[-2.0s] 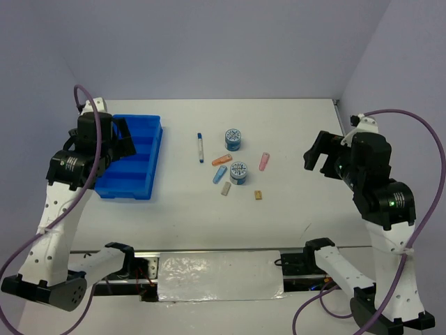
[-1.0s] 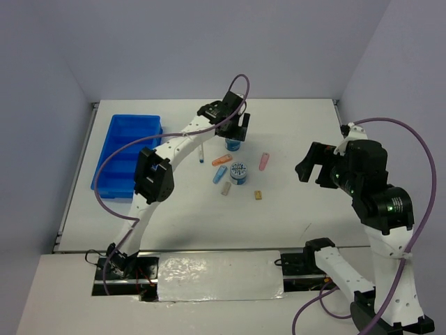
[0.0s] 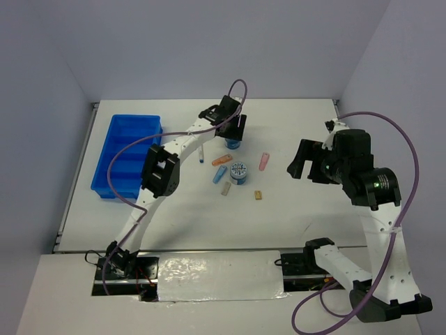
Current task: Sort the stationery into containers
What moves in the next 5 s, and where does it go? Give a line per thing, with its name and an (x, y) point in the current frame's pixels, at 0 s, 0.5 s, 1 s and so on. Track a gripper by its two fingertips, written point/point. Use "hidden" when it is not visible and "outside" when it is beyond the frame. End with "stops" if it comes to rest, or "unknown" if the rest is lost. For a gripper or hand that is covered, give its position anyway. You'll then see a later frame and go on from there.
blue jar with patterned lid: (233, 138) (176, 92) (120, 115) (122, 123) (121, 128) hidden hidden hidden hidden hidden hidden
blue jar with patterned lid: (238, 173) (238, 173) (238, 173) (238, 173) (238, 173) (238, 173) (238, 173) (231, 167) (186, 131) (176, 122) (191, 131)
robot's left gripper: (225, 135)/(240, 138) (166, 92)/(183, 87) (109, 117)/(123, 108) (114, 124)/(128, 115) (107, 127)/(125, 115) (156, 105)/(178, 100) (167, 124)/(191, 119) (158, 142)/(182, 140) (118, 130)/(144, 118) (121, 136)/(147, 126) (176, 141)/(194, 154)
robot's right gripper: (289, 168)/(314, 172) (286, 162)/(311, 165) (282, 158)/(306, 161) (280, 163)/(304, 166) (280, 163)/(303, 167) (262, 164)/(284, 167) (228, 174)/(249, 170) (231, 172)/(247, 168) (185, 117)/(200, 117) (164, 122)/(176, 128) (212, 126)/(228, 126)

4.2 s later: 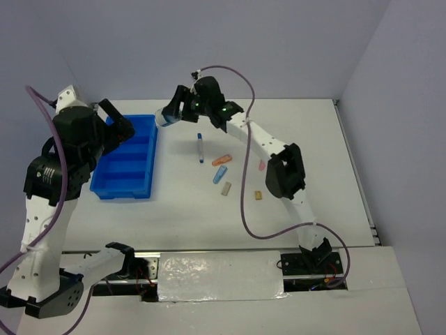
blue jar with patterned lid: (167, 117) (182, 126) (197, 135) (212, 144) (227, 153) (231, 152) (226, 148) (217, 145) (212, 143) (213, 143) (214, 139)
robot's left gripper: (107, 137)/(132, 121) (146, 136)/(170, 135) (189, 126)/(204, 145) (211, 139)/(217, 161) (224, 144)/(227, 165) (228, 149)/(231, 164) (223, 138)/(231, 148) (208, 130)/(214, 151) (214, 136)/(217, 161) (217, 136)/(219, 161) (218, 127)/(222, 155)
robot's right gripper: (163, 113)/(176, 117) (181, 122)/(195, 127) (221, 145)/(236, 144) (227, 153)/(242, 151) (223, 154)/(237, 152) (221, 151)/(237, 149) (243, 127)/(255, 128) (239, 115)/(240, 135) (228, 125)/(223, 149) (220, 126)/(217, 147) (219, 122)/(216, 141)

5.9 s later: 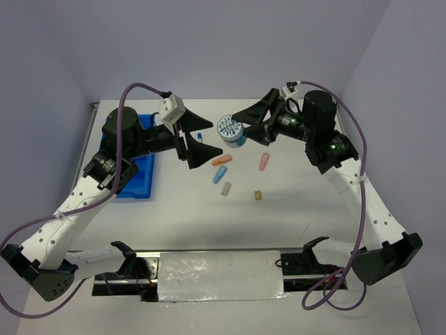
blue jar with patterned lid: (232, 131) (229, 134) (222, 132) (173, 115) (144, 114) (139, 119) (136, 124) stops
robot's left gripper: (213, 125)/(223, 149) (224, 125)/(231, 149) (228, 121)/(234, 140) (189, 106)/(205, 114) (126, 117)/(144, 112) (122, 121)/(138, 115) (124, 120)/(140, 114) (124, 122)/(142, 113) (121, 112)/(140, 103) (126, 111)/(146, 105) (128, 117)/(148, 112)
robot's right gripper: (233, 116)/(239, 130) (229, 122)/(237, 135) (226, 119)/(235, 132) (274, 105)/(283, 123) (279, 135)/(289, 152) (277, 135)/(288, 151) (275, 136)/(286, 152) (270, 138)/(281, 153) (245, 145)/(259, 158) stops

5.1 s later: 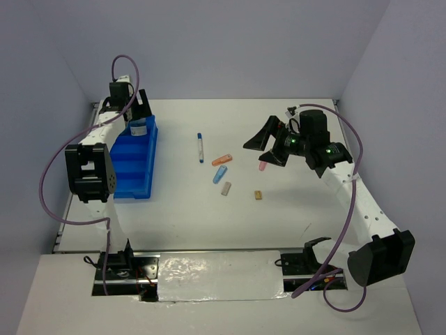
robot's left gripper: (128, 117)/(148, 112) (125, 115)/(145, 111) (128, 123)/(148, 118) (130, 122)/(146, 118) (128, 118)/(144, 113) (128, 121)/(143, 115) (128, 116)/(143, 111) (129, 121)/(143, 116) (126, 123)/(144, 116) (113, 101)/(132, 88) (111, 141)/(131, 126)
robot's right gripper: (245, 146)/(259, 157) (245, 147)/(259, 158) (245, 147)/(259, 159) (245, 149)/(259, 161) (245, 149)/(259, 160) (243, 152)/(257, 163) (242, 154)/(257, 165) (239, 154)/(254, 165) (237, 154)/(252, 164) (198, 137)/(219, 139) (203, 150)/(219, 148)

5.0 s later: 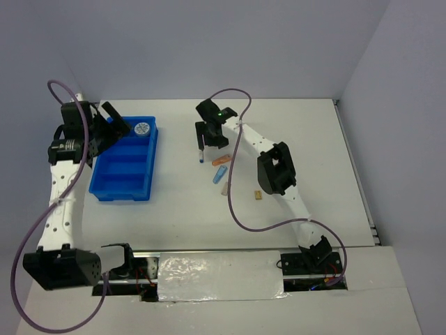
white marker with blue cap: (201, 148) (201, 148) (201, 149) (188, 140) (166, 128) (160, 130) (150, 131) (132, 138) (130, 143) (132, 146) (132, 146)
robot's left gripper: (111, 141)/(130, 126) (116, 156)/(137, 143) (122, 151)/(144, 141) (136, 142)/(155, 132) (157, 138)/(168, 126) (163, 128)/(164, 127) (137, 127)/(137, 126) (121, 137)/(121, 136) (121, 145)/(124, 132) (129, 113)/(145, 98) (144, 148)/(166, 140)
robot's right gripper: (203, 150)/(219, 148) (195, 152)/(210, 150) (201, 155)/(205, 155) (189, 159)/(192, 159) (167, 137)/(169, 137) (166, 141)/(168, 141) (204, 131)/(224, 135) (224, 153)/(245, 155) (226, 159)/(247, 160) (223, 164)/(245, 164) (215, 184)/(233, 183)

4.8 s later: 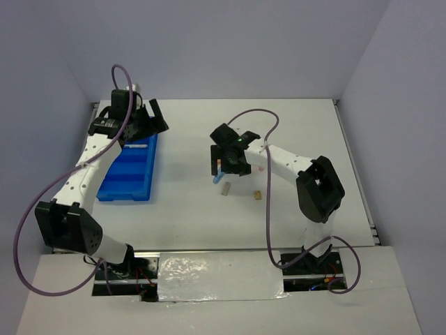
grey eraser: (226, 188) (226, 188) (214, 188) (189, 162) (188, 160) (139, 160) (126, 165) (120, 170) (120, 170) hidden hidden
small yellow eraser: (258, 195) (258, 195) (258, 195) (258, 195) (258, 195) (258, 195) (258, 195) (258, 195) (248, 196) (232, 188) (212, 173)
robot's left gripper: (145, 134)/(167, 127) (139, 151)/(162, 145) (159, 153)/(178, 147) (184, 157)/(193, 149) (187, 153)/(187, 153) (127, 153)/(127, 153) (116, 166)/(122, 155) (114, 166)/(124, 147) (116, 147)/(131, 131) (189, 162)/(202, 152) (205, 166)/(216, 155)
robot's right gripper: (218, 175)/(240, 174) (221, 189)/(234, 189) (212, 187)/(215, 186) (187, 162)/(190, 160) (184, 161)/(190, 157) (227, 145)/(248, 146) (238, 170)/(260, 170) (247, 190)/(266, 189) (254, 195)/(259, 195) (218, 178)/(221, 176) (208, 171)/(211, 169)

